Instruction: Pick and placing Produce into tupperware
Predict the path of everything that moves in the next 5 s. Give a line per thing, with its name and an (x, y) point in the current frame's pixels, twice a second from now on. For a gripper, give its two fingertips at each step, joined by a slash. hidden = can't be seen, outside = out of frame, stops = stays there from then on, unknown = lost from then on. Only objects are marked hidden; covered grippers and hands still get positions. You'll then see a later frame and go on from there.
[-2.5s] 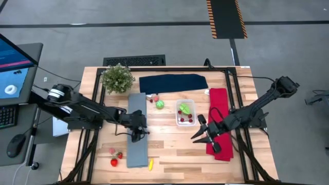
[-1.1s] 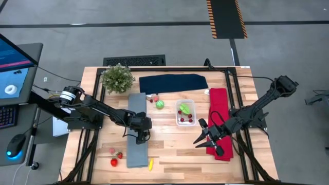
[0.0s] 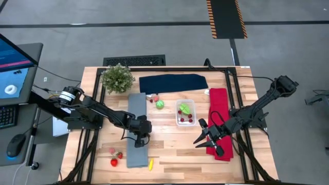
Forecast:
robot's left gripper: (149, 136)/(149, 136) (149, 134)/(149, 138) (151, 133)/(151, 138) (150, 134)/(151, 137) (151, 135)/(151, 137) (156, 135)/(156, 136) (168, 127)/(167, 128) (175, 117)/(175, 118) (178, 110)/(178, 112) (182, 107)/(182, 109) (182, 110)/(182, 111)
robot's right gripper: (196, 147)/(194, 144) (196, 147)/(194, 144) (196, 147)/(194, 144) (196, 147)/(194, 144) (196, 147)/(194, 144) (196, 147)/(194, 144) (211, 153)/(207, 150) (212, 131)/(208, 129) (213, 117)/(211, 114) (208, 113)/(207, 110) (208, 114)/(207, 111)

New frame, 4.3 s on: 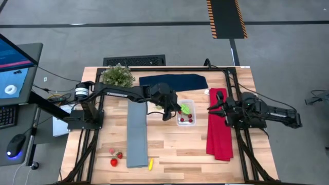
small dark berry: (180, 108) (181, 108) (184, 114) (184, 120) stops
robot's left gripper: (181, 108)/(181, 110) (181, 108)/(181, 109) (186, 111)/(186, 114) (187, 110)/(187, 117) (174, 102)/(171, 111) (146, 94)/(148, 103) (137, 99)/(140, 107) (129, 103)/(131, 111) (129, 103)/(131, 111) (130, 103)/(133, 110) (138, 101)/(141, 108)

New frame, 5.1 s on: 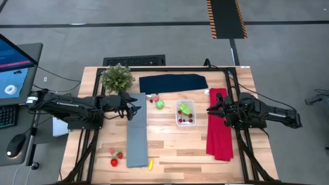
robot's left gripper: (138, 100)/(141, 107) (138, 97)/(142, 105) (141, 105)/(144, 111) (146, 117)/(148, 123) (140, 128)/(145, 132) (147, 141)/(153, 147) (151, 154)/(159, 158) (155, 160)/(163, 163) (152, 163)/(157, 164) (148, 163)/(153, 164) (148, 163)/(153, 165)
robot's right gripper: (208, 113)/(207, 110) (207, 106)/(207, 103) (207, 105)/(207, 102) (206, 106)/(205, 103) (203, 108)/(203, 105) (202, 108)/(202, 106) stops

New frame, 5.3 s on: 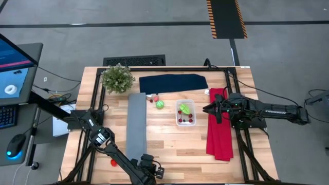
robot's left gripper: (150, 163)/(152, 163) (155, 157)/(157, 157) (174, 138)/(175, 139) (185, 121)/(185, 122) (187, 112)/(187, 113) (183, 108)/(186, 112) (181, 112)/(185, 117) (186, 134)/(189, 139) (188, 157)/(189, 162) outside (195, 184)/outside

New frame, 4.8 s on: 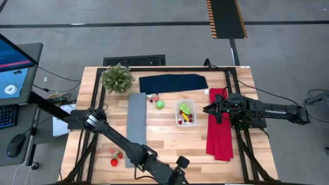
robot's left gripper: outside (185, 165)/(181, 168) (160, 133)/(161, 140) (134, 128)/(136, 133) (134, 130)/(136, 133) (134, 133)/(136, 135) (135, 120)/(138, 123) (124, 90)/(127, 93) (97, 48)/(102, 52) (125, 71)/(126, 77) (147, 112)/(146, 115)

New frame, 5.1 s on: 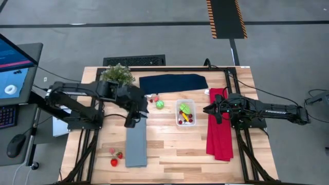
round green toy cabbage: (160, 104) (160, 104) (160, 104) (160, 104) (160, 104) (160, 104) (160, 105) (162, 107) (165, 109) (172, 112) (179, 115)
robot's left gripper: (149, 114)/(148, 117) (155, 103)/(155, 107) (157, 102)/(158, 105) (156, 101)/(158, 110) (159, 99)/(161, 107) (161, 99)/(162, 108) (159, 102)/(161, 110) (162, 104)/(164, 111) (165, 107)/(166, 113) (177, 110)/(177, 118) (182, 112)/(182, 121)

